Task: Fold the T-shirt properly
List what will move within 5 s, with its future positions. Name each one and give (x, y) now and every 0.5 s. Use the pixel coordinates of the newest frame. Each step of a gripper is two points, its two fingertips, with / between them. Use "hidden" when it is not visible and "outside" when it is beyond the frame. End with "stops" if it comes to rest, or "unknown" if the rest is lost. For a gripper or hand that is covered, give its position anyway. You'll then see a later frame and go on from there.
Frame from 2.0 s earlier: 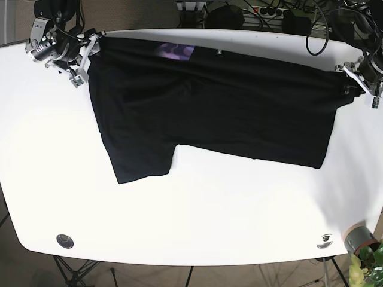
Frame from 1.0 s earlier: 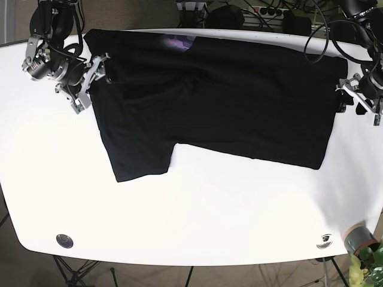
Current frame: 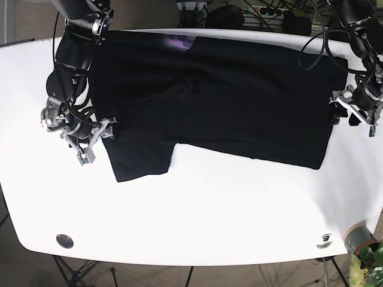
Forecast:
black T-shirt: (206, 99) (207, 103) (206, 110) (205, 115) stops
robot's right gripper: (116, 135)/(96, 139) (113, 148)/(112, 148) (113, 173)/(112, 173) (116, 162)/(99, 169) (136, 132)/(117, 142) (138, 128)/(128, 134) (135, 130)/(131, 132) (135, 130)/(130, 133) (132, 135)/(131, 136) (136, 149)/(134, 150) (140, 159)/(138, 159)

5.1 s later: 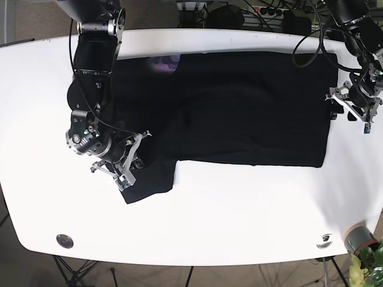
robot's left gripper: (349, 121)/(331, 120) (349, 121)/(331, 120) (344, 121)/(326, 119) (345, 121)/(326, 119) (345, 137)/(325, 134) (344, 167)/(321, 169) (331, 159)/(311, 162) (311, 160)/(307, 161) (322, 158)/(321, 158) (331, 153)/(331, 153) (334, 129)/(333, 129)
robot's right gripper: (140, 164)/(139, 165) (143, 160)/(129, 167) (125, 170)/(105, 176) (118, 170)/(99, 172) (130, 167)/(123, 168) (128, 166)/(127, 166) (129, 167)/(127, 167) (128, 168)/(126, 168) (120, 178)/(119, 179) (109, 173)/(107, 174) (100, 147)/(98, 148)

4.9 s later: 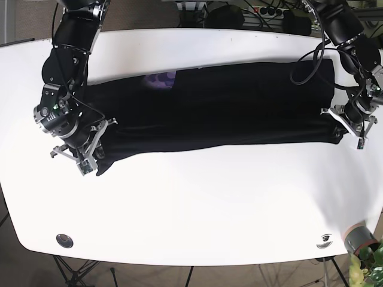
black T-shirt: (206, 112) (204, 101) (202, 92) (201, 91) (201, 93) (202, 104) (202, 114) (203, 120) (203, 120) (203, 121) (191, 122)
robot's left gripper: (334, 135)/(333, 135) (328, 107)/(327, 107) (330, 96)/(323, 93) (339, 112)/(319, 105) (323, 99)/(305, 92) (319, 109)/(301, 105) (314, 128)/(297, 125) (341, 123)/(320, 125) (328, 114)/(308, 116) (313, 114)/(311, 114) (278, 134)/(276, 133)
robot's right gripper: (100, 155)/(98, 155) (101, 128)/(99, 129) (105, 103)/(101, 105) (106, 111)/(79, 118) (111, 119)/(87, 124) (122, 114)/(106, 116) (114, 129)/(98, 131) stops

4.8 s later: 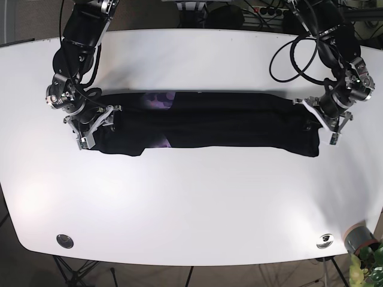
black T-shirt: (203, 122) (172, 122) (168, 122) (167, 121) (168, 121) (168, 121) (168, 121) (172, 121) (168, 126) (177, 125) (187, 126)
robot's left gripper: (306, 126)/(304, 126) (234, 129)/(231, 128) (202, 126)/(199, 124) (186, 137)/(166, 124) (207, 153)/(185, 142) (251, 140)/(234, 134) (245, 125)/(241, 123) (249, 123)/(246, 121) (240, 122)/(236, 121) (223, 120)/(220, 119) (221, 120)/(218, 118)
robot's right gripper: (117, 129)/(100, 131) (117, 129)/(100, 131) (117, 129)/(100, 131) (121, 130)/(104, 132) (99, 138)/(85, 136) (92, 130)/(73, 123) (98, 128)/(81, 121) (110, 126)/(103, 122) (110, 137)/(108, 136) (149, 135)/(146, 136) (197, 134)/(194, 135)

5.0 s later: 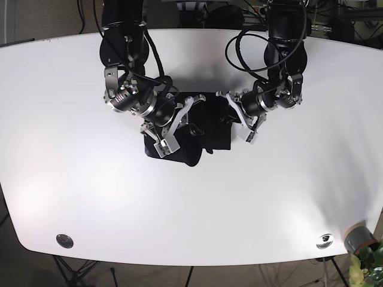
black T-shirt: (187, 126) (186, 124) (185, 124) (184, 124) (184, 124) (185, 124) (185, 123) (185, 123) (186, 130) (194, 139) (206, 142)
robot's left gripper: (221, 120)/(218, 118) (221, 119)/(218, 118) (220, 121)/(216, 120) (240, 145)/(236, 143) (215, 159)/(212, 156) (219, 146)/(215, 144) (217, 159)/(213, 156) (214, 104)/(211, 100) (222, 122)/(219, 120) (230, 167)/(227, 165) (245, 186)/(241, 183)
robot's right gripper: (197, 134)/(194, 135) (202, 131)/(190, 135) (215, 133)/(192, 144) (173, 149)/(151, 154) (148, 151)/(144, 152) (147, 145)/(142, 145) (144, 168)/(140, 168) (139, 172)/(135, 171) (138, 157)/(134, 157) (151, 136)/(147, 137) (180, 127)/(176, 128)

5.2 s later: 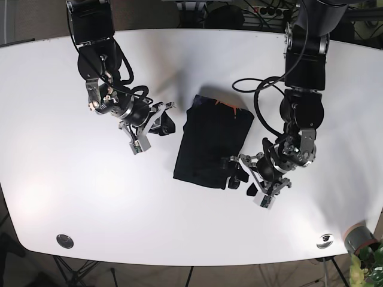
black T-shirt: (212, 142) (212, 142) (217, 141) (303, 138) (369, 112) (378, 106) stops
robot's left gripper: (248, 191)/(233, 184) (222, 177)/(195, 165) (231, 153)/(207, 141) (316, 148)/(293, 140) (379, 122)/(358, 117) outside/(372, 131) (351, 122)/(325, 121) (301, 42)/(273, 41) outside outside outside
robot's right gripper: (173, 131)/(169, 132) (160, 131)/(156, 132) (159, 131)/(155, 132) (162, 135)/(157, 137) (149, 126)/(145, 127) (128, 115)/(124, 116) (112, 95)/(107, 96) (110, 38)/(105, 40) outside outside (130, 5)/(127, 5)

